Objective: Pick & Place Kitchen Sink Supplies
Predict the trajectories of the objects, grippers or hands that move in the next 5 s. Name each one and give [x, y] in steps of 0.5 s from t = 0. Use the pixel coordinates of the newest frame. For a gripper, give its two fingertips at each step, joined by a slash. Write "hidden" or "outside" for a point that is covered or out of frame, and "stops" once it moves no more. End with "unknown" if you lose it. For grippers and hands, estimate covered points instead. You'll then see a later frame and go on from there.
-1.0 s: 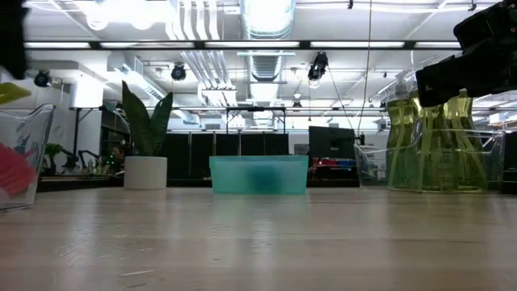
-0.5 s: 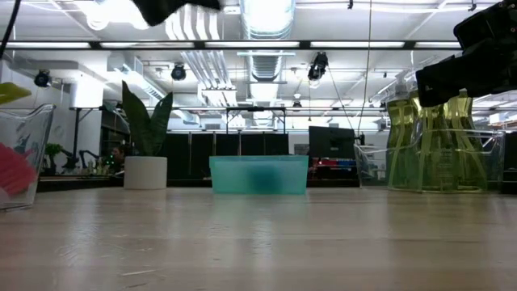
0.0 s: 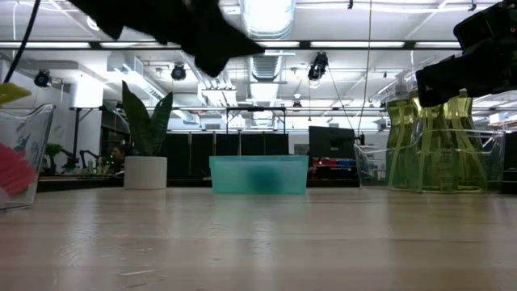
robot's left gripper: [261, 43]/[261, 43] [193, 48]/[193, 48] [149, 27]/[149, 27] [131, 47]/[131, 47] [121, 54]/[121, 54] stops

